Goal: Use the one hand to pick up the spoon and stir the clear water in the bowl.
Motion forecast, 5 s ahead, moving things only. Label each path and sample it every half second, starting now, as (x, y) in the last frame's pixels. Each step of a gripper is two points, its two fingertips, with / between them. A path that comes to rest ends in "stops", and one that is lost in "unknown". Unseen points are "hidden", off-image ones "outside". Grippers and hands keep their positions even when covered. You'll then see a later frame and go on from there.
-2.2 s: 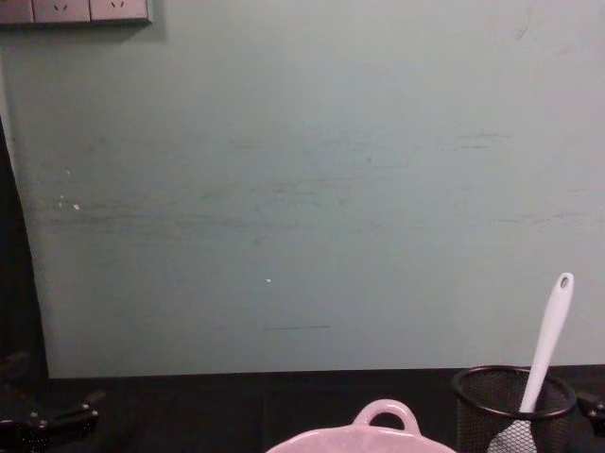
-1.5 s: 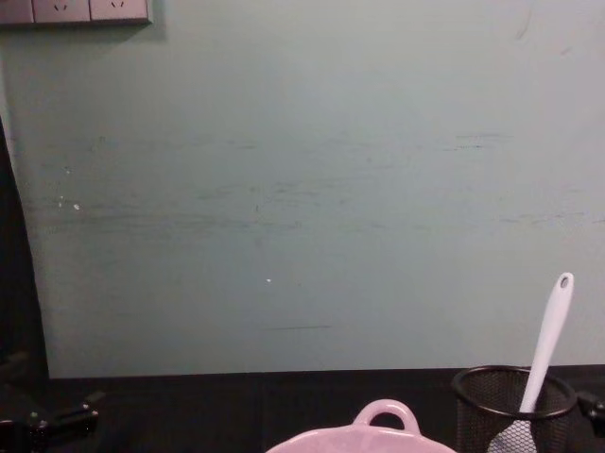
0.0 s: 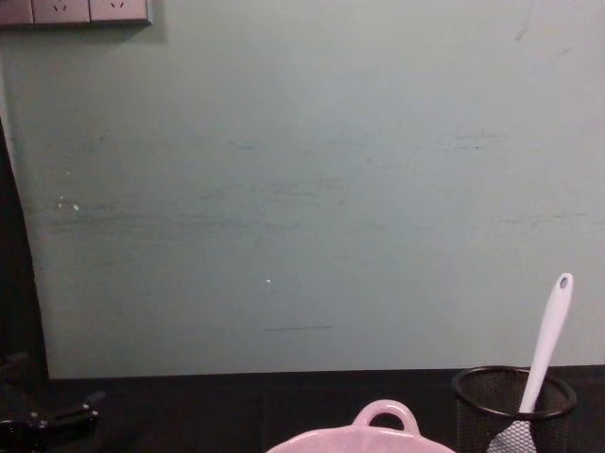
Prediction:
white silicone spatula: (534, 382) (534, 382) (534, 382) (534, 382) (533, 368) (532, 349) (515, 290) (511, 248) (510, 236) (487, 239) (382, 282)
robot's right gripper: outside (556, 332)/outside (529, 298)/(567, 344) (523, 292)/(554, 330) (534, 306)/(549, 323) (539, 278)/(545, 280) (510, 209)/(518, 208) (504, 151)/(511, 150) (503, 154)/(511, 153) (502, 155)/(510, 154) (364, 188)/(372, 186)

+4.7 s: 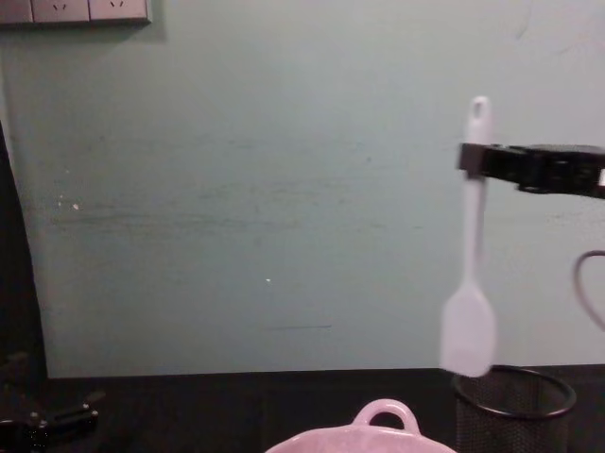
white silicone spatula: (472, 240) (346, 313) (320, 380) (308, 388) (310, 396) (313, 404) (331, 394) (377, 378) (326, 395) (301, 399) (370, 382)
robot's right gripper: (468, 155)/(475, 154) (323, 232)/(330, 229) (307, 297)/(316, 292) (297, 306)/(305, 302) (366, 292)/(374, 289) (329, 311)/(337, 307) (292, 309)/(300, 306) (365, 299)/(373, 296) (329, 319)/(337, 315) (283, 309)/(292, 306) (359, 302)/(367, 299)

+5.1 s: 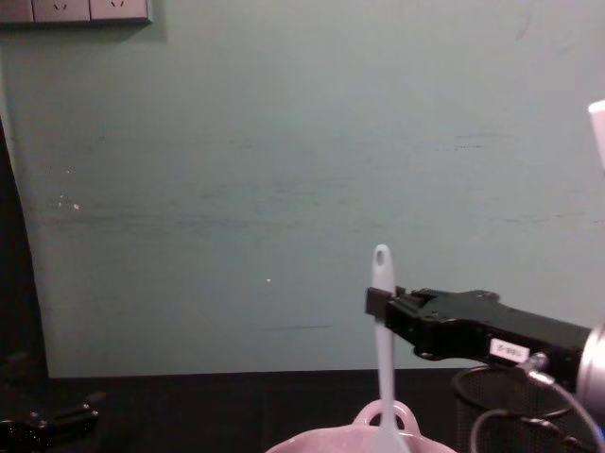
white silicone spatula: (387, 378) (367, 406) (309, 402) (327, 389) (371, 385) (351, 400) (313, 401) (361, 381) (381, 397) (290, 414) (323, 396)
robot's right gripper: (374, 298)/(381, 295) (350, 310)/(359, 307) (264, 316)/(273, 312) (305, 303)/(313, 300) (372, 296)/(380, 293) (315, 321)/(324, 316) (265, 314)/(274, 310) (344, 302)/(352, 299) (366, 311)/(374, 308) (272, 322)/(282, 318) (307, 305)/(315, 303)

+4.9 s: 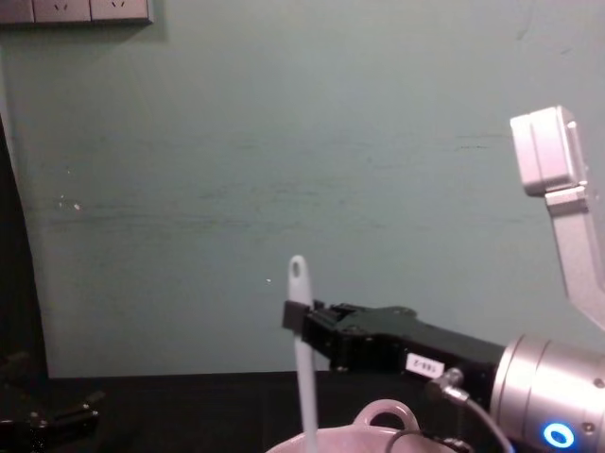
white silicone spatula: (307, 399) (389, 382) (357, 415) (338, 405) (336, 394) (374, 390) (314, 415) (285, 404) (318, 337) (344, 286) (396, 254)
robot's right gripper: (291, 311)/(299, 309) (374, 301)/(382, 298) (345, 320)/(353, 317) (268, 314)/(277, 312) (324, 307)/(332, 304) (372, 307)/(380, 304) (306, 331)/(315, 326) (256, 317)/(265, 313) (303, 252)/(312, 249) (340, 183)/(349, 181) (380, 170)/(388, 169)

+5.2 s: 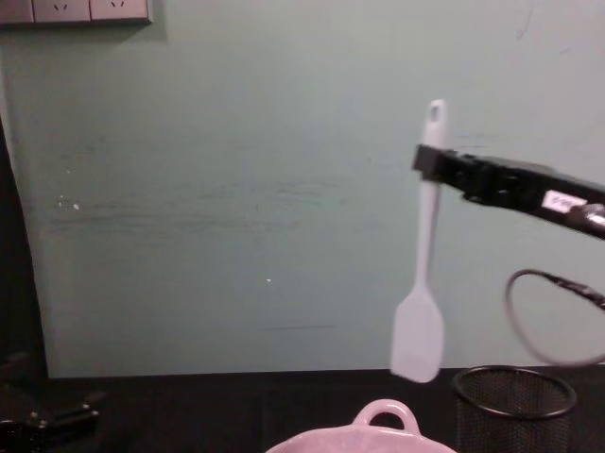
white silicone spatula: (424, 245) (492, 261) (508, 292) (512, 327) (515, 358) (516, 373) (526, 380) stops
robot's right gripper: (425, 156)/(433, 156) (509, 168)/(515, 170) (530, 207)/(536, 210) (517, 256)/(523, 259) (513, 284)/(519, 286) (516, 296)/(521, 300) (517, 306)/(536, 319) (524, 319)/(561, 344) (583, 345)/outside outside outside

